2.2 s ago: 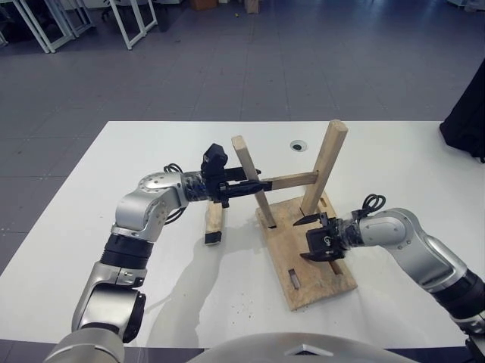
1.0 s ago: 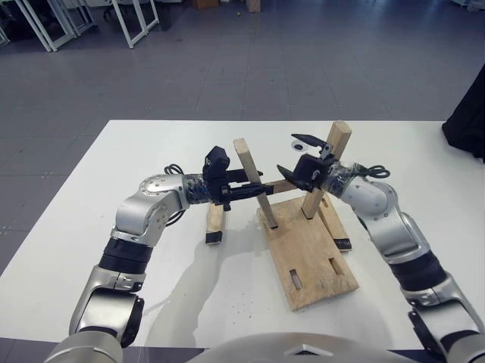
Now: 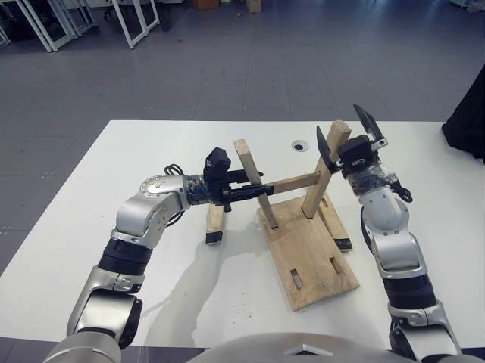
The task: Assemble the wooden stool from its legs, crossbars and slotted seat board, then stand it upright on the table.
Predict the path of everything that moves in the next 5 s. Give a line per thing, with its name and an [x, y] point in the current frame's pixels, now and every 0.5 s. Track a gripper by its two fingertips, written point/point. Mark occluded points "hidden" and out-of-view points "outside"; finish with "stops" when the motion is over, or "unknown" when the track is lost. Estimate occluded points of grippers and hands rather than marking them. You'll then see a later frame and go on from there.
slotted wooden seat board: [307, 250] [306, 250] [298, 253] [276, 253] [263, 245] [265, 243] [268, 241] [268, 240] [275, 240] stops
wooden stool leg: [256, 184] [255, 184] [243, 187] [226, 182] [227, 168] [232, 168] [237, 167] stops
wooden stool leg: [326, 169] [324, 169] [312, 170] [297, 172] [298, 170] [301, 169] [305, 168] [305, 168] stops
wooden crossbar with black ends: [291, 183] [289, 183] [277, 186] [262, 185] [262, 177] [266, 176] [269, 176] stops
left gripper: [264, 174]/[273, 189] [262, 174]/[271, 189] [255, 187]/[262, 203] [240, 196]/[251, 217] [233, 168]/[251, 194] [242, 136]/[264, 160] [251, 103]/[277, 126] [251, 94]/[280, 118] [242, 90]/[273, 112] [175, 148]/[212, 157] [131, 195]/[166, 195]
right gripper: [318, 126]/[354, 104] [309, 137]/[341, 117] [297, 143]/[324, 119] [287, 150]/[310, 122] [291, 149]/[313, 121] [286, 147]/[307, 117] [281, 144]/[301, 113] [280, 142]/[301, 112] [290, 111]/[317, 83] [317, 119]/[350, 103] [333, 138]/[368, 130]

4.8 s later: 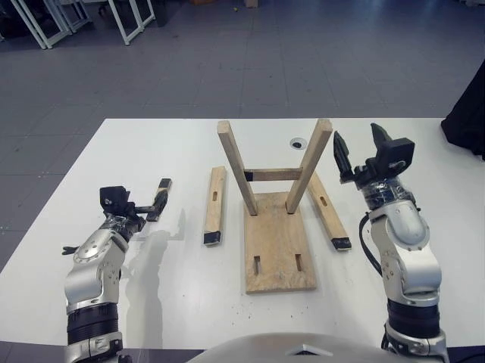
wooden crossbar with black ends: [159, 200] [159, 200] [159, 200] [167, 180] [218, 185] [265, 206] [284, 206] [322, 191] [347, 184] stops
wooden stool leg: [327, 210] [327, 210] [327, 210] [327, 210] [327, 210] [327, 210] [327, 210] [327, 210] [329, 209] [332, 208] [340, 208]
left gripper: [127, 192]/[167, 191] [138, 200]/[164, 200] [148, 209]/[162, 209] [156, 196]/[169, 199] [197, 199]/[211, 209] [240, 213]/[251, 226] [243, 213]/[253, 227] [231, 208]/[245, 222] [228, 207]/[244, 222] [230, 207]/[246, 222] [235, 210]/[251, 224]
right gripper: [336, 131]/[372, 123] [329, 148]/[362, 141] [323, 165]/[353, 158] [303, 201]/[319, 196] [290, 209]/[297, 207] [281, 193]/[289, 192] [292, 184]/[303, 182] [329, 172]/[343, 171] [355, 166]/[369, 165] [351, 167]/[366, 164] [352, 167]/[366, 161]

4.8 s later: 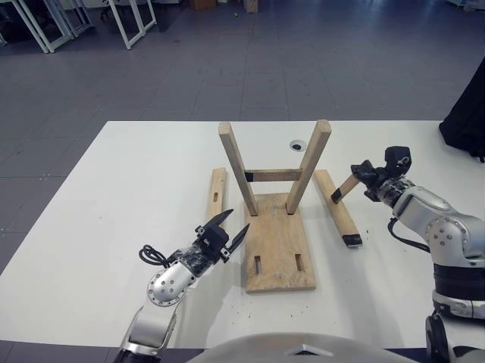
wooden stool leg: [337, 208] [343, 207] [350, 207] stops
right gripper: [351, 166]/[366, 161] [353, 167]/[367, 160] [355, 167]/[368, 160] [346, 197]/[366, 191] [345, 197]/[365, 191] [339, 183]/[363, 177] [345, 117]/[374, 109] [348, 97]/[378, 88] [356, 134]/[383, 128] [384, 144]/[414, 143] [348, 203]/[375, 200]

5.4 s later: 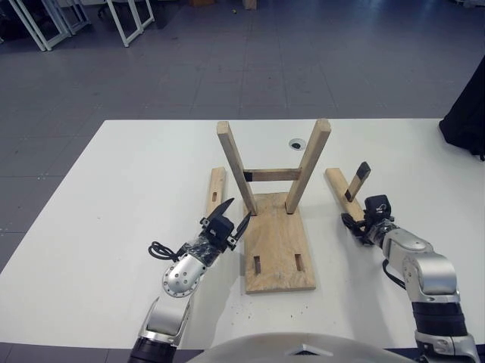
wooden crossbar with black ends: [358, 181] [403, 104] [366, 108] [312, 161] [299, 186] [280, 167] [271, 175] [273, 215] [276, 224] [280, 226] [287, 240]
wooden stool leg: [352, 206] [367, 121] [306, 127] [255, 186] [249, 214] [233, 199] [221, 197] [222, 220] [227, 226] [231, 227] [239, 239]
left gripper: [234, 198]/[251, 212] [234, 190]/[252, 204] [243, 188]/[252, 203] [247, 191]/[252, 205] [246, 191]/[251, 203] [227, 178]/[232, 185] [218, 176]/[225, 186] [224, 201]/[233, 215] [231, 207]/[240, 224] [236, 209]/[246, 228] [248, 226]/[256, 249]
right gripper: [342, 214]/[368, 209] [357, 141]/[378, 143] [314, 161]/[330, 151] [277, 220]/[288, 200] [273, 243]/[280, 221] [280, 238]/[287, 217] [308, 226]/[315, 208] [314, 214]/[328, 203] [303, 235]/[318, 219] [291, 263]/[304, 240] [289, 261]/[303, 240]

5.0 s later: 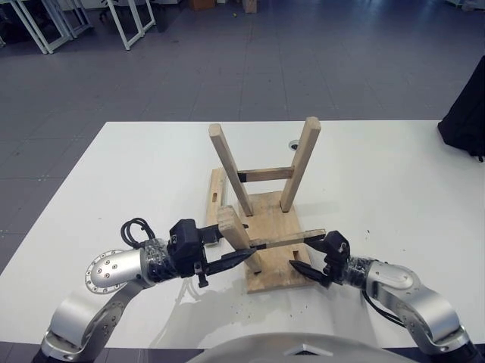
slotted wooden seat board: [275, 240] [273, 237] [269, 233] [268, 231] stops
wooden stool leg: [231, 170] [227, 169] [224, 165] [222, 164] [220, 163] stops
wooden stool leg: [300, 164] [294, 160] [292, 158] [289, 156] [286, 155] [284, 154] stops
wooden crossbar with black ends: [265, 175] [261, 172] [258, 169] [255, 166] [254, 166] [252, 166] stops
wooden crossbar with black ends: [287, 240] [286, 235] [280, 226] [277, 223] stops
wooden stool leg: [239, 239] [238, 238] [233, 228] [231, 225] [231, 228] [232, 227] [231, 228] [231, 229] [231, 228] stops
left gripper: [248, 226]/[256, 249] [249, 227]/[255, 250] [214, 220]/[230, 248] [182, 102]/[210, 116] [246, 142]/[271, 181] [247, 144]/[266, 175] [246, 131]/[268, 166] [241, 155]/[263, 192] [222, 180]/[242, 207] [206, 204]/[226, 220] [199, 216]/[224, 223]
right gripper: [289, 261]/[303, 240] [286, 255]/[302, 235] [282, 250]/[299, 235] [280, 247]/[297, 232] [279, 245]/[296, 231] [277, 242]/[296, 228] [277, 242]/[295, 228] stops

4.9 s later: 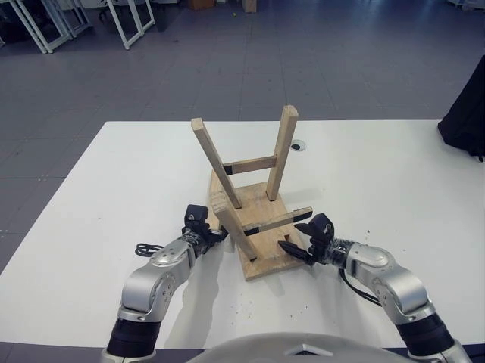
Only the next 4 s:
wooden stool leg: [233, 225] [233, 225] [238, 226] [243, 228] stops
wooden stool leg: [214, 206] [202, 203] [202, 200] [201, 197] [199, 196] [139, 133] [221, 131] [270, 135] [272, 143]
left gripper: [202, 218]/[228, 228] [190, 207]/[208, 206] [190, 210]/[208, 209] [189, 213]/[208, 212] [189, 212]/[208, 212] [137, 163]/[160, 157] [194, 156]/[215, 167] [230, 154]/[250, 175] [236, 157]/[253, 180]
right gripper: [277, 241]/[293, 225] [277, 241]/[293, 225] [287, 233]/[303, 217] [297, 224]/[312, 209] [300, 222]/[314, 209] [317, 183]/[333, 177] [321, 140]/[332, 133] [323, 103]/[333, 100] [322, 88]/[334, 92]

